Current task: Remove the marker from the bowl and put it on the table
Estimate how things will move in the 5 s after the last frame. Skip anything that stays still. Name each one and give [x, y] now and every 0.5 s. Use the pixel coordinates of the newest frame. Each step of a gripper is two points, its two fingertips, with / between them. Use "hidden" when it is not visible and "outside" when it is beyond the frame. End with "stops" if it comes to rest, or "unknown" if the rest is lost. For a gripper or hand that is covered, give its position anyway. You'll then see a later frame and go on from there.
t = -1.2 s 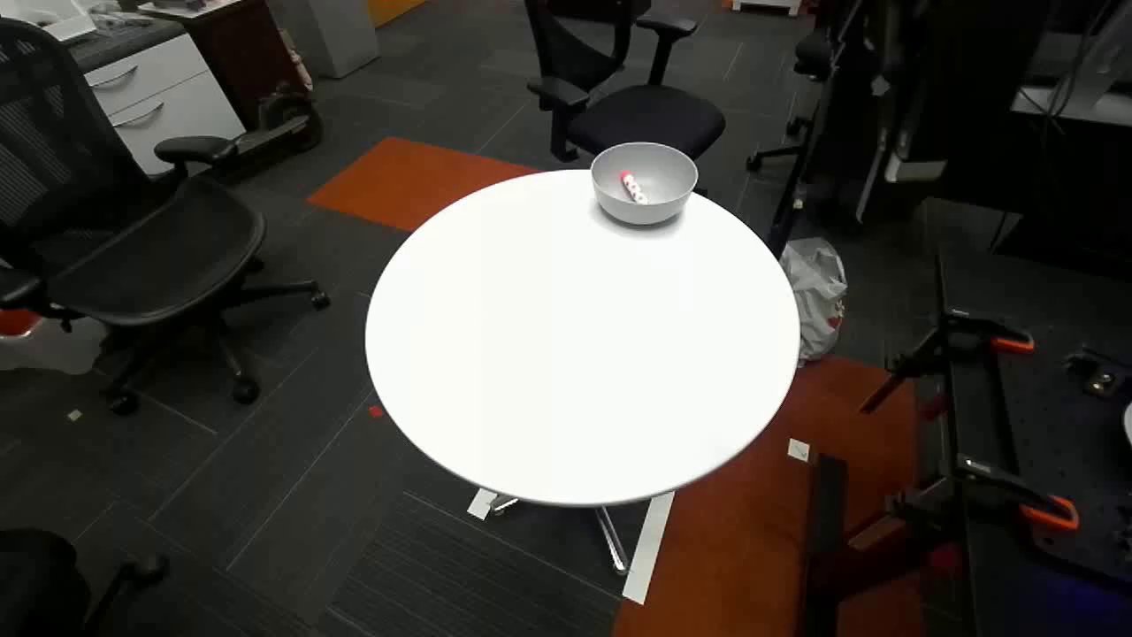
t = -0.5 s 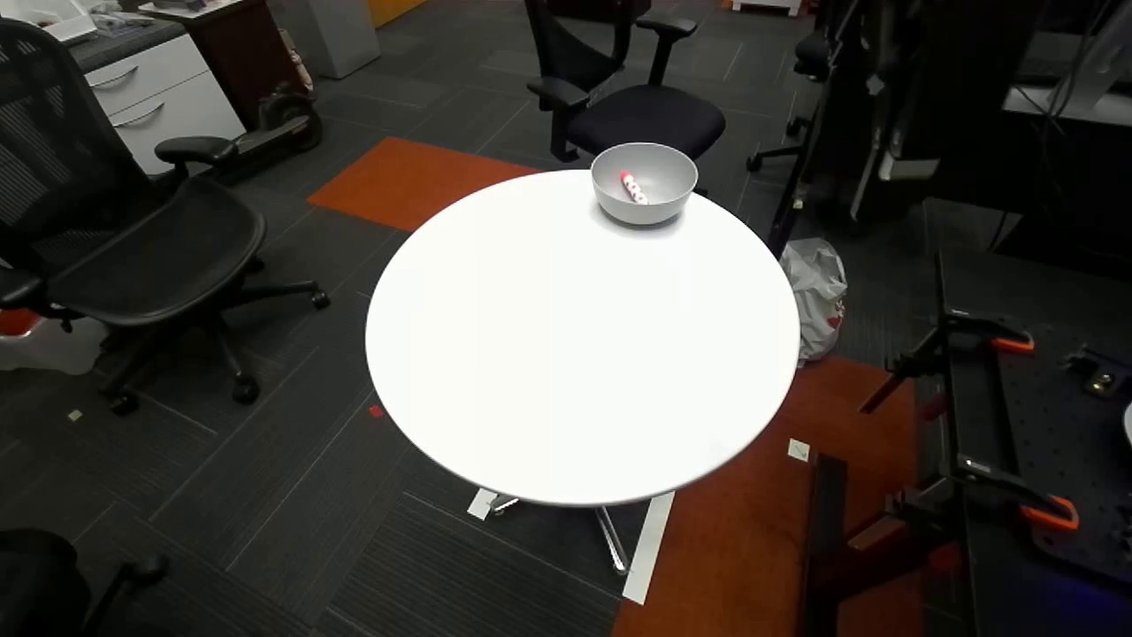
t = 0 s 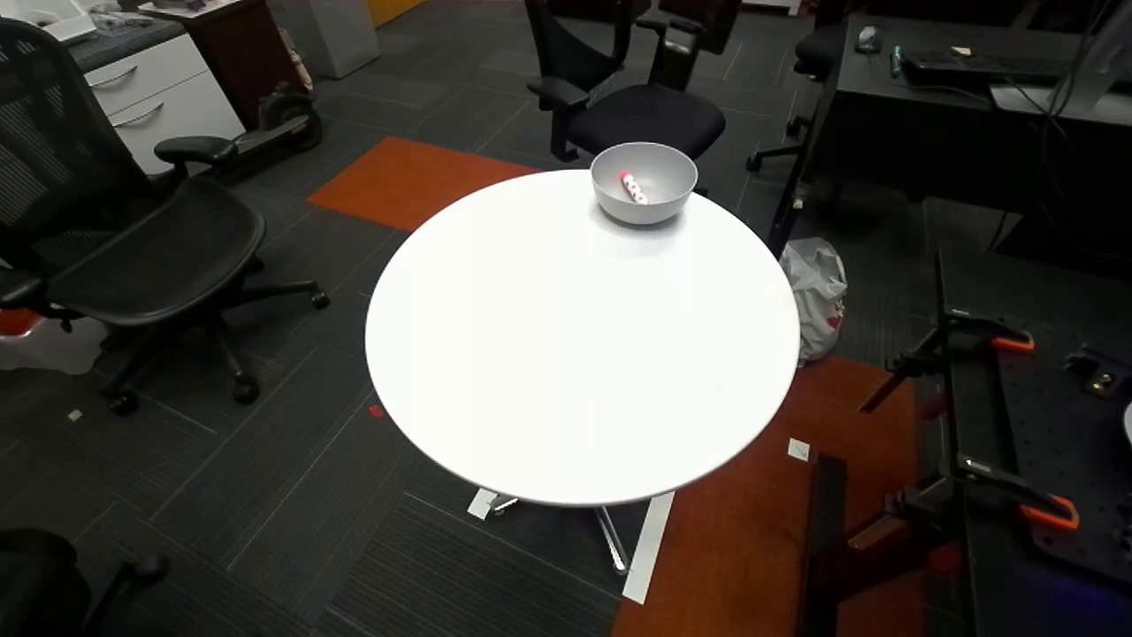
gripper: [706, 51]/[672, 86] [648, 24]/[593, 34] [656, 66]/[597, 75] [675, 105]/[616, 118] [681, 128]/[623, 141] [680, 159]/[625, 171] [684, 161]/[631, 170] [685, 165]/[633, 173] [679, 175]/[628, 184] [670, 182]/[625, 190] [652, 190]/[635, 193]

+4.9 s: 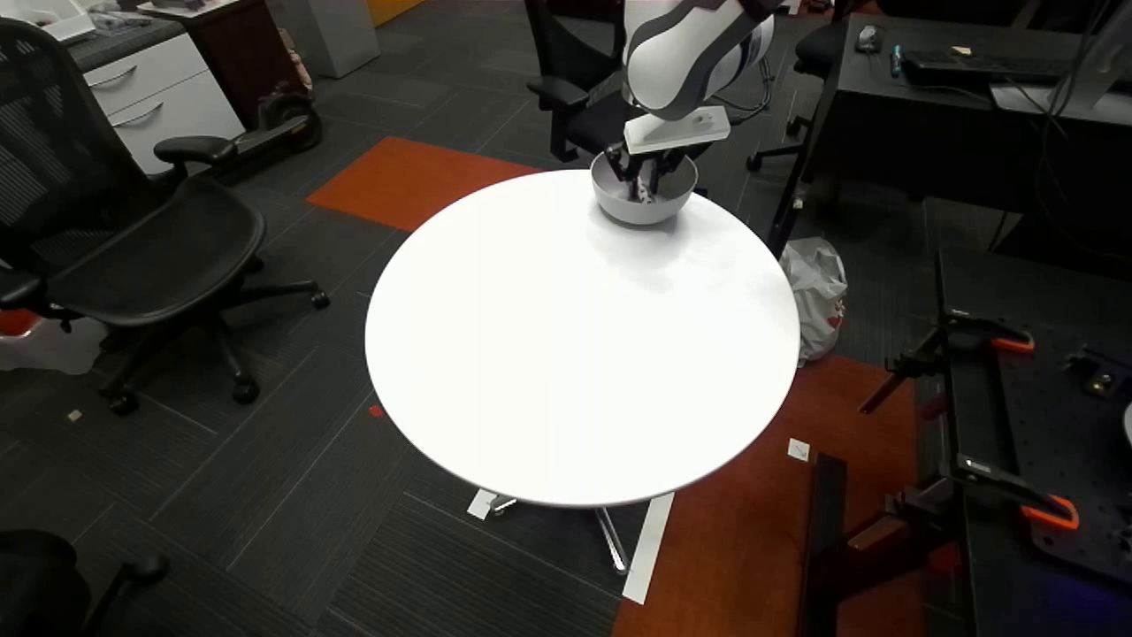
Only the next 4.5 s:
white marker with red dots and cap: [642, 189] [637, 148] [631, 106] [651, 122] [662, 194] [669, 245] [673, 276] [677, 307] [675, 330] [665, 340]
gripper: [654, 189]/[634, 193] [640, 172]/[629, 174] [630, 96]/[618, 97] [647, 104]/[633, 106] [650, 181]/[636, 185] [666, 238]/[653, 244] [684, 281]/[673, 288] [678, 303]/[667, 310] [668, 310]/[655, 319] [674, 284]/[632, 310]

